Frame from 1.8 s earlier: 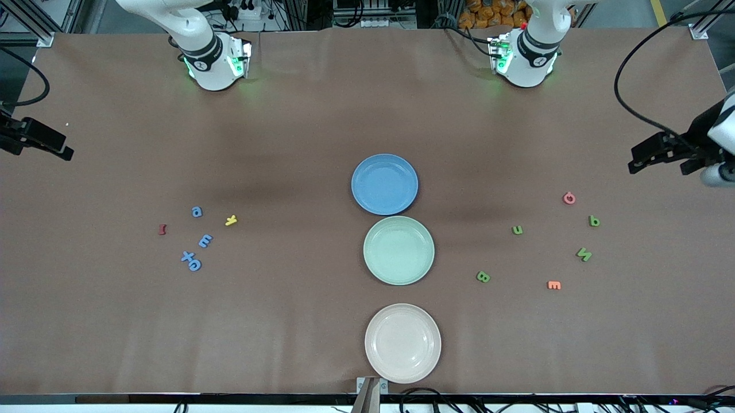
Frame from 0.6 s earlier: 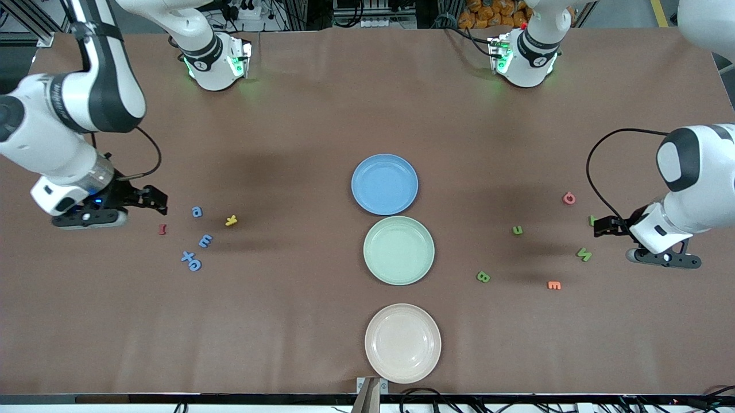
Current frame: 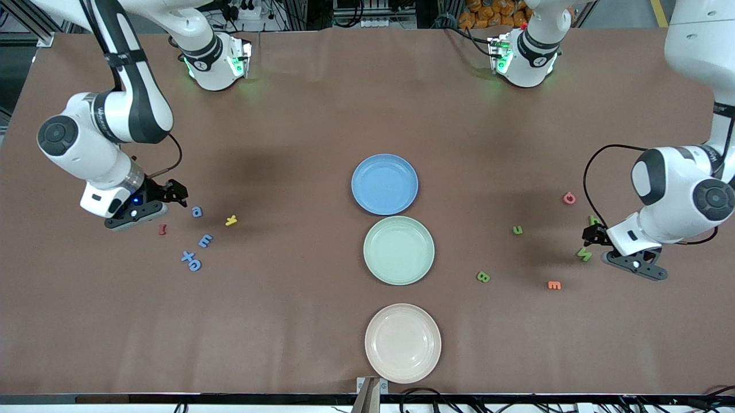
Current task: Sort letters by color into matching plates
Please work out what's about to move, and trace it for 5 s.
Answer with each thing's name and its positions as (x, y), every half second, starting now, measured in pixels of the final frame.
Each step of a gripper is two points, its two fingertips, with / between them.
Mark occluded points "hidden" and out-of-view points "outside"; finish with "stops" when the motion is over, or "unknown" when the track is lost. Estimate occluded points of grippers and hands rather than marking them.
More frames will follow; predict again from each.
green letter N: (583, 255) (583, 255) (583, 255) (583, 255) (583, 255) (583, 255) (583, 255) (582, 255) (554, 261) (526, 267) (504, 272)
robot's left gripper: (587, 245)/(621, 256) (580, 244)/(610, 261) (579, 244)/(605, 260) (576, 246)/(599, 261) (579, 246)/(600, 261) (578, 247)/(597, 261) (577, 248)/(595, 260) (581, 252)/(592, 259) (579, 255)/(588, 261) (541, 268)/(551, 274) (485, 268)/(495, 274)
robot's right gripper: (152, 217)/(184, 205) (164, 229)/(193, 215) (172, 225)/(200, 211) (183, 214)/(209, 200) (184, 212)/(210, 198) (187, 214)/(211, 201) (190, 214)/(210, 203) (193, 213)/(206, 206) (191, 216)/(201, 211) stops

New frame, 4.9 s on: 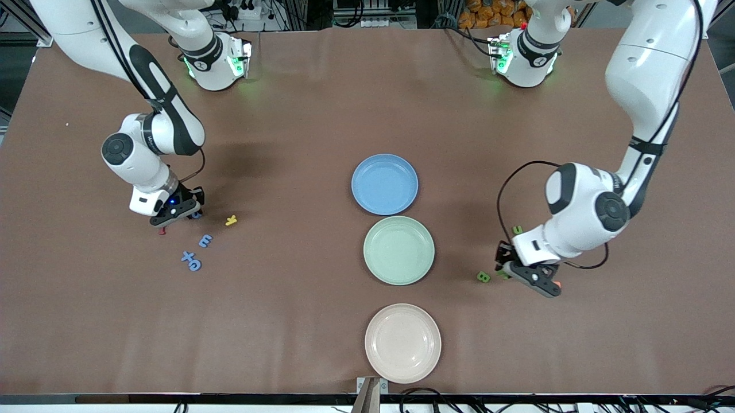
green letter N: (504, 272) hidden hidden hidden (405, 263) stops
robot's left gripper: (499, 269)/(509, 275) (450, 264)/(461, 267) (421, 261)/(432, 263) (404, 263)/(416, 263) (397, 249)/(428, 250) (476, 233)/(514, 234) (550, 226)/(587, 227) (581, 224)/(616, 226) (597, 220)/(630, 222) (590, 224)/(619, 224) (585, 226)/(613, 225)
robot's right gripper: (190, 216)/(200, 212) (191, 216)/(200, 211) (192, 216)/(200, 212) (193, 217)/(201, 214) (211, 218)/(219, 215) (260, 204)/(269, 203) (313, 187)/(322, 187) (358, 176)/(366, 176) (367, 179)/(379, 178) (350, 186)/(379, 184) (298, 215)/(330, 216)

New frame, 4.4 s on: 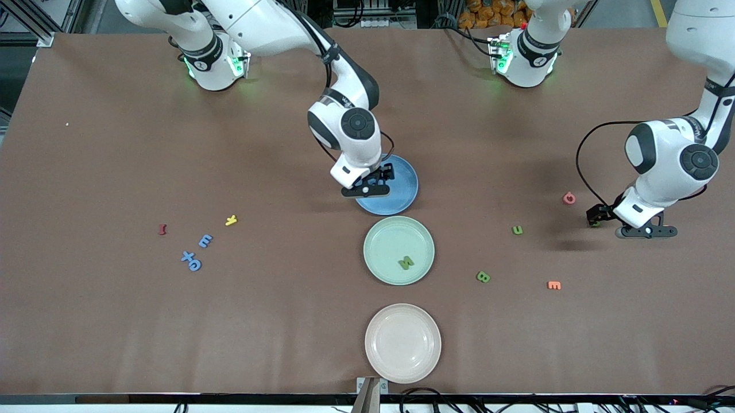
green letter P: (594, 221) (594, 221) (594, 221) (594, 221) (594, 221) (594, 221) (594, 221) (595, 222) (596, 223) (595, 227) (574, 243)
robot's left gripper: (592, 223)/(622, 223) (585, 226)/(613, 225) (585, 225)/(612, 225) (583, 222)/(609, 222) (585, 221)/(609, 221) (585, 220)/(608, 220) (587, 220)/(606, 220) (588, 221)/(604, 221) (592, 222)/(600, 222) (592, 225)/(601, 225) (577, 243)/(587, 245)
robot's right gripper: (354, 183)/(383, 181) (309, 209)/(340, 210) (251, 235)/(282, 242) (205, 237)/(232, 251) (192, 233)/(216, 249) (188, 230)/(211, 246) (192, 233)/(215, 249) (197, 236)/(214, 247) (201, 238)/(213, 245) stops

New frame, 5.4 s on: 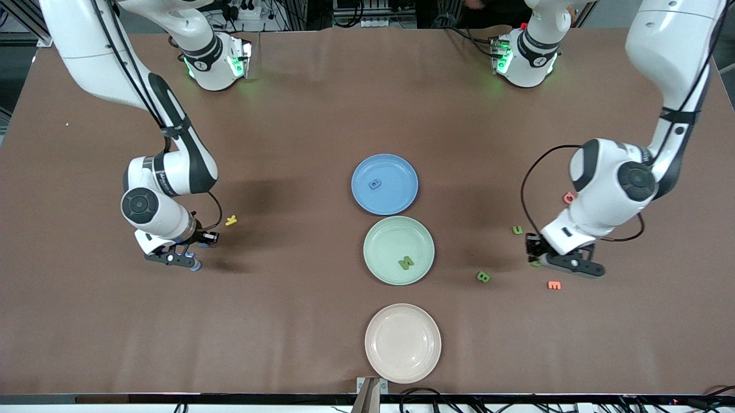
blue letter E: (206, 241) (227, 240) hidden hidden hidden hidden hidden (367, 189) stops
green letter P: (535, 262) (471, 265) hidden hidden (413, 268) stops
robot's left gripper: (531, 260)/(540, 262) (464, 266)/(474, 269) (415, 260)/(425, 262) (401, 257)/(423, 258) (453, 260)/(488, 264) (496, 247)/(531, 253) (516, 242)/(549, 240) (515, 236)/(546, 231) (515, 237)/(545, 232) (507, 235)/(535, 229) (507, 233)/(532, 227)
robot's right gripper: (201, 240)/(209, 242) (226, 239)/(235, 239) (285, 224)/(294, 223) (341, 197)/(350, 194) (367, 184)/(375, 181) (364, 187)/(384, 179) (338, 206)/(367, 195) (271, 238)/(303, 227) (213, 258)/(244, 243) (181, 254)/(211, 243) (169, 245)/(200, 238)

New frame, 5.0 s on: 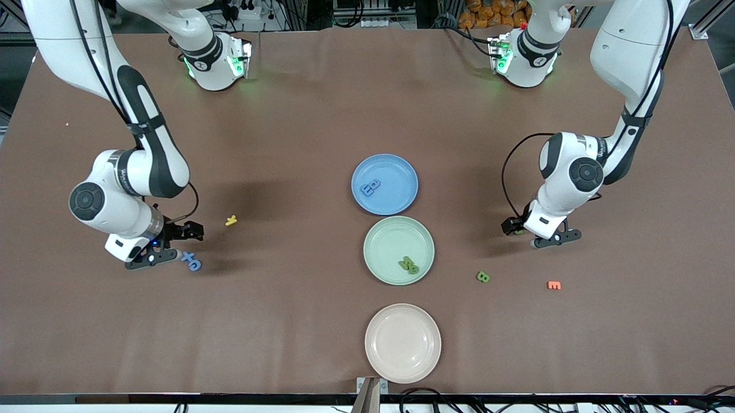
green letter U: (517, 229) (517, 229) (517, 229) (510, 232) (490, 238) (461, 245) (428, 258) (409, 267) (405, 270) stops
robot's left gripper: (507, 233)/(532, 227) (508, 232)/(529, 227) (510, 231)/(525, 227) (513, 232)/(520, 230) (497, 240)/(505, 238) (457, 245)/(466, 244) (421, 257)/(429, 256) (401, 264)/(417, 260) (430, 275)/(461, 268) (469, 269)/(502, 276) (468, 261)/(498, 274)
robot's right gripper: (170, 245)/(200, 238) (165, 246)/(194, 241) (171, 253)/(200, 249) (173, 257)/(201, 254) (175, 258)/(202, 255) (178, 258)/(198, 256) (180, 259)/(196, 257) (182, 259)/(195, 257) (183, 259)/(195, 258) (185, 256)/(197, 255) (207, 249)/(218, 249)

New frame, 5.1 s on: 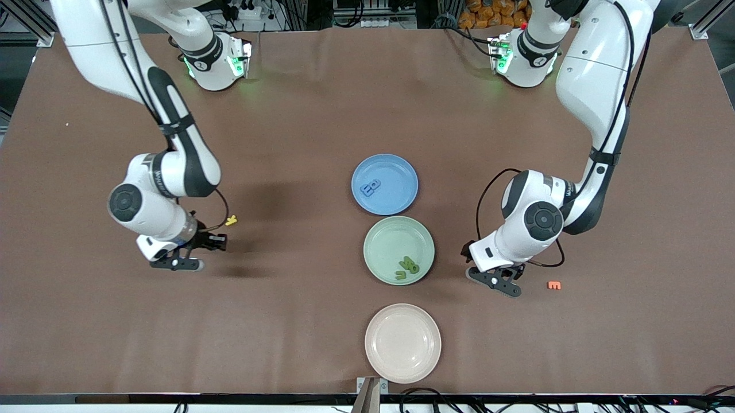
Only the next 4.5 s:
robot's left gripper: (468, 261)/(498, 274) (472, 266)/(500, 283) (474, 271)/(501, 290) (473, 270)/(498, 289) (471, 270)/(495, 288) (470, 273)/(494, 290) (472, 275)/(491, 289) (478, 281)/(488, 288) (477, 282)/(487, 289) (461, 282)/(472, 287)
robot's right gripper: (214, 247)/(225, 247) (272, 229)/(282, 230) (327, 204)/(338, 206) (362, 187)/(373, 187) (369, 187)/(381, 187) (358, 187)/(387, 188) (316, 210)/(347, 214) (238, 243)/(268, 254) (191, 252)/(211, 273) (182, 250)/(200, 273)

